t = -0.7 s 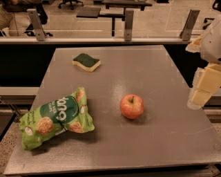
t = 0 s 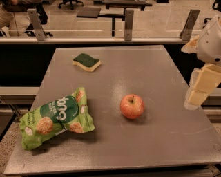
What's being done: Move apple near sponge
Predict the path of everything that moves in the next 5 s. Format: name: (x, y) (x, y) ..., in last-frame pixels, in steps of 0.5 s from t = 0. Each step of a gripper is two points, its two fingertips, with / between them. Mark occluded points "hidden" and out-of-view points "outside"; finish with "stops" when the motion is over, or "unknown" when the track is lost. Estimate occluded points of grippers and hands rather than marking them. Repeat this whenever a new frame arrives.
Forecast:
red apple: (132, 106) (132, 106) (132, 106) (132, 106) (132, 106) (129, 103) (122, 86) (116, 74) (110, 68) (106, 65) (105, 65)
robot gripper with yellow fingers: (190, 107)/(183, 50) (166, 115)/(159, 60) (152, 121)/(145, 71) (141, 125)/(135, 82) (131, 129)/(125, 93) (127, 119)/(122, 94) (121, 100)/(116, 78) (113, 86)/(110, 67) (107, 77)/(106, 61) (102, 74)/(102, 59) (100, 73)/(101, 59)

